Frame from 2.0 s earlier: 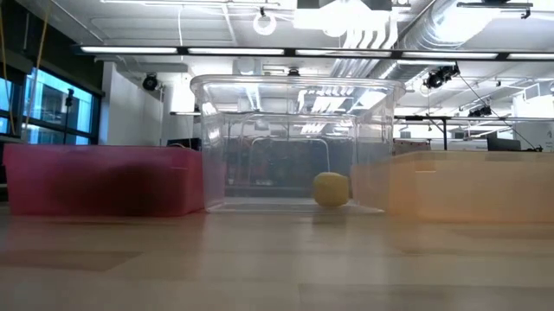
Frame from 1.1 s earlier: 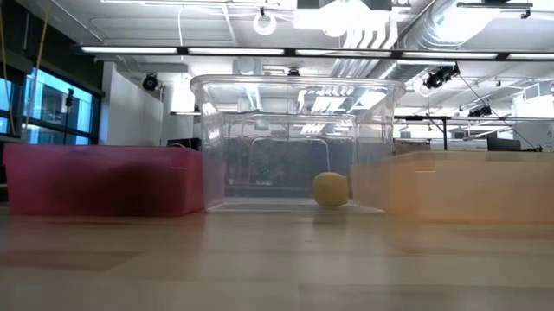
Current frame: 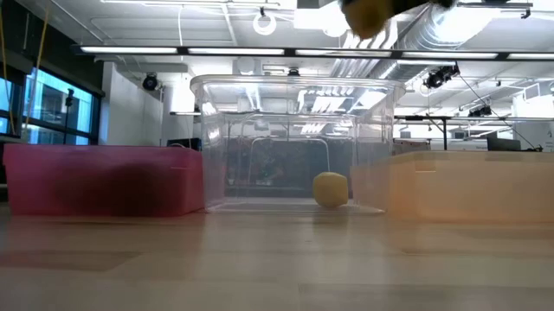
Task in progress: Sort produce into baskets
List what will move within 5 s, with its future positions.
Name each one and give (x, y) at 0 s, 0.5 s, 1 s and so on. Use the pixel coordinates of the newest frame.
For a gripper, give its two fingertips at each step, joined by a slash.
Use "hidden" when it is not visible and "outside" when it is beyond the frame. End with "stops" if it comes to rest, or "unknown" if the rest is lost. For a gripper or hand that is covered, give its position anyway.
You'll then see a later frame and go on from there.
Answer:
small yellow lemon: (331, 189) (326, 188) (321, 188) (315, 188) (309, 189) (303, 189) stops
dark yellow lemon: (367, 16) (317, 84) (266, 153) (244, 182) (240, 184) stops
yellow lemon with dark stem spot: hidden hidden hidden hidden hidden hidden hidden hidden (338, 44) (293, 140) (269, 190)
robot's left gripper: outside outside outside outside outside outside outside outside outside outside (225, 16)/outside
robot's right gripper: (343, 9)/(362, 28) (294, 51)/(311, 64) (287, 71)/(310, 91) (365, 15)/(382, 51) outside outside outside outside/(512, 13) (327, 37)/(336, 46) (294, 88)/(317, 107) (310, 31)/(324, 61)

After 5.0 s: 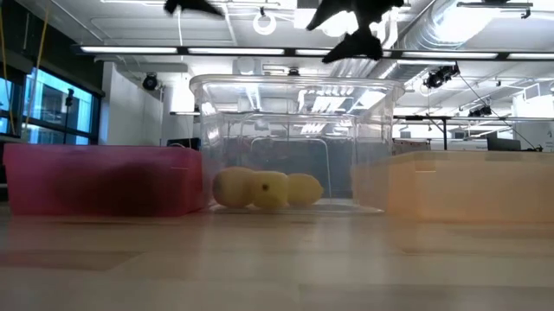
yellow lemon with dark stem spot: (269, 190) (269, 190) (269, 190) (269, 190) (275, 190) (280, 190) (286, 190) stops
robot's left gripper: (225, 16)/outside (185, 130)/(207, 126) (172, 183)/(193, 185) (180, 180)/(190, 181) (225, 47)/(231, 34) (253, 69)/(260, 46) (252, 38)/(261, 8) (213, 16)/outside stops
robot's right gripper: (310, 31)/(324, 61) (316, 31)/(330, 57) (312, 31)/(331, 57) (313, 30)/(332, 54) (333, 54)/(350, 69) (332, 53)/(348, 70) (366, 75)/(384, 77) (405, 152)/(436, 154) (416, 187)/(448, 187) (420, 199)/(449, 197) (416, 186)/(434, 183)

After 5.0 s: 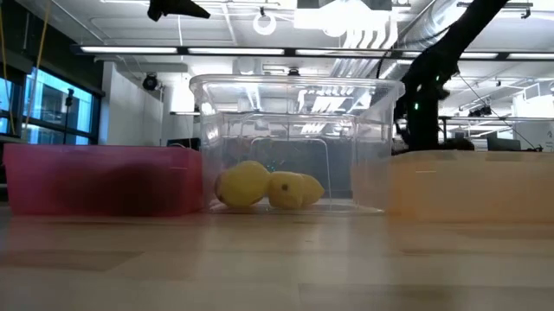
yellow lemon with dark stem spot: (286, 190) (286, 190) (288, 190) (293, 189) (306, 189) (338, 190) stops
large bright yellow lemon: (245, 184) (245, 184) (244, 184) (242, 185) (240, 186) (235, 191) stops
large orange-yellow lemon: hidden hidden (326, 75) (308, 112) (294, 150) (292, 186) stops
robot's left gripper: (209, 16)/outside (207, 19)/outside (211, 16)/outside (210, 20)/outside outside outside outside outside stops
robot's right gripper: (416, 186)/(434, 183) (332, 86)/(343, 104) (321, 53)/(334, 78) (316, 52)/(333, 84) (326, 9)/(335, 61) outside outside outside outside stops

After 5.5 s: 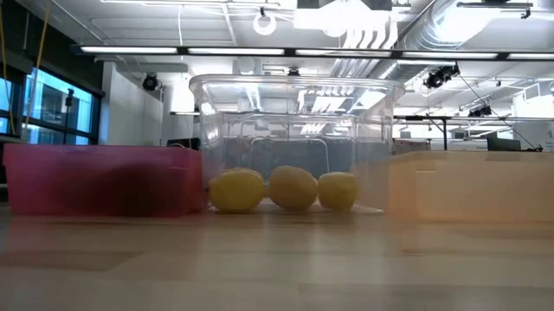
robot's right gripper: outside outside (426, 70)/(431, 77) (427, 94)/(435, 98) (424, 99)/(448, 111) (481, 76)/(513, 112) outside outside outside outside outside

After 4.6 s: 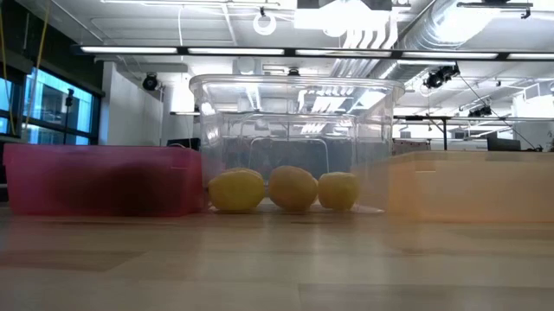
robot's left gripper: outside outside outside outside (223, 45)/(243, 20) (173, 141)/(194, 139) (160, 178)/(180, 180) (159, 185)/(179, 188) (166, 186)/(186, 191) (161, 176)/(180, 181) (160, 178)/(183, 180)
robot's right gripper: outside outside (492, 73)/(494, 74) (459, 139)/(480, 151) (386, 66)/(399, 93) (376, 90)/(395, 111) (381, 103)/(401, 121) (393, 116)/(414, 130) (395, 118)/(416, 132) (396, 119)/(417, 132) (399, 122)/(420, 134)

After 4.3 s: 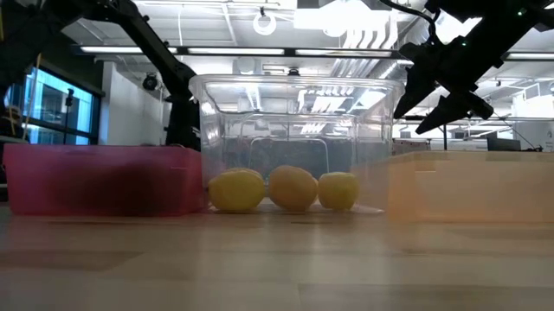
brown potato: hidden hidden hidden hidden (271, 45) (321, 39) (404, 30) (463, 112) (495, 175) hidden hidden
robot's left gripper: (162, 184)/(181, 190) (165, 171)/(187, 173) (155, 189)/(179, 192) (165, 189)/(177, 190) (240, 72)/(247, 66) (339, 28)/(345, 13) (418, 37)/(429, 21) (414, 47)/(431, 23) (390, 52)/(409, 20) outside outside
robot's right gripper: (396, 119)/(416, 132) (399, 121)/(420, 134) (400, 122)/(420, 134) (400, 123)/(420, 135) (368, 47)/(381, 73) outside outside outside outside/(392, 2) (384, 2)/(388, 33) (370, 21)/(377, 52)

